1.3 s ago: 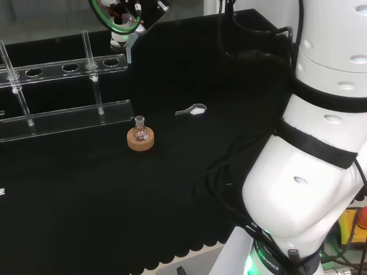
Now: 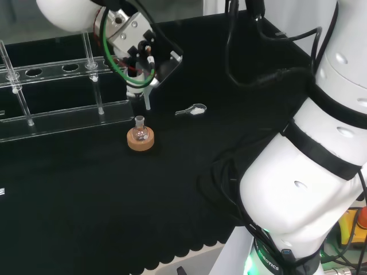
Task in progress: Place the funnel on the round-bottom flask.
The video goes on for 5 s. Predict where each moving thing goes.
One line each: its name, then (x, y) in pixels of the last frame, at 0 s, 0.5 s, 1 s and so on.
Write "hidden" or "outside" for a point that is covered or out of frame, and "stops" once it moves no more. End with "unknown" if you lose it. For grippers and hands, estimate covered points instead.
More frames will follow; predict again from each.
translucent plastic funnel: (144, 87) (142, 88) (140, 89) (140, 90) (139, 91) (141, 93) (141, 95) (143, 98) (134, 99) (130, 98) (134, 93)
robot's hand: (137, 84) (130, 89) (133, 87) (129, 86) (131, 90) (133, 92) (133, 94) (135, 96) (122, 97) (121, 97) (127, 90)

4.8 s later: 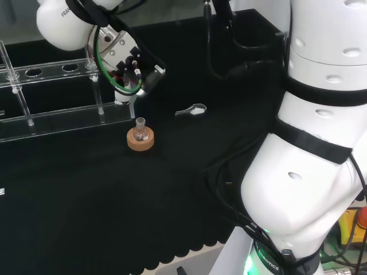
translucent plastic funnel: (131, 95) (138, 91) (139, 93) (141, 95) (142, 97) (141, 99) (140, 102) (139, 104) (139, 105) (135, 109) (133, 109)
robot's hand: (124, 92) (131, 89) (137, 91) (137, 93) (134, 94) (134, 96) (129, 102) (132, 102) (131, 102) (125, 103) (125, 100)

